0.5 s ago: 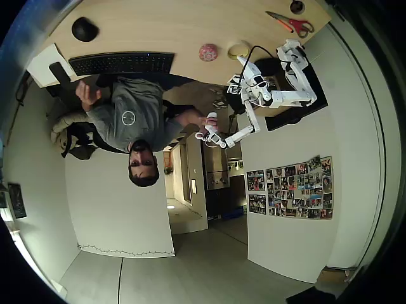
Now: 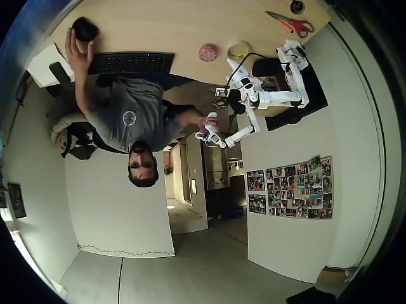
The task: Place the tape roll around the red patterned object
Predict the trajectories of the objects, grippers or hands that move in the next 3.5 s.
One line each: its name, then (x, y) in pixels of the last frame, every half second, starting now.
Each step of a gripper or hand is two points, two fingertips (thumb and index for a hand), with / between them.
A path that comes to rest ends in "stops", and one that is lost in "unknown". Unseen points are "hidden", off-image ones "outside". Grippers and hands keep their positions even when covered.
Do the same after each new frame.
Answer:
masking tape roll: (239, 50) (239, 50) (239, 50) (239, 50) (239, 50) (229, 55) (220, 60) (209, 58)
white robot gripper: (228, 59)/(229, 61) (245, 52)/(244, 56) (261, 45)/(259, 51) (258, 46)/(254, 52) (252, 43)/(247, 51) (241, 47)/(237, 54) (230, 51)/(227, 58) (217, 49)/(214, 56)
hand on the left: (91, 42)/(74, 29) (94, 45)/(75, 33) (96, 49)/(77, 36) (96, 47)/(77, 35) (94, 53)/(74, 41) (90, 50)/(71, 37) (86, 47)/(68, 34) (86, 47)/(68, 35)
hand on the right: (202, 134)/(217, 120) (208, 123)/(220, 111) (214, 112)/(224, 101) (211, 115)/(214, 101) (209, 111)/(209, 99) (204, 120)/(210, 111) (199, 129)/(212, 122) (193, 129)/(207, 123)

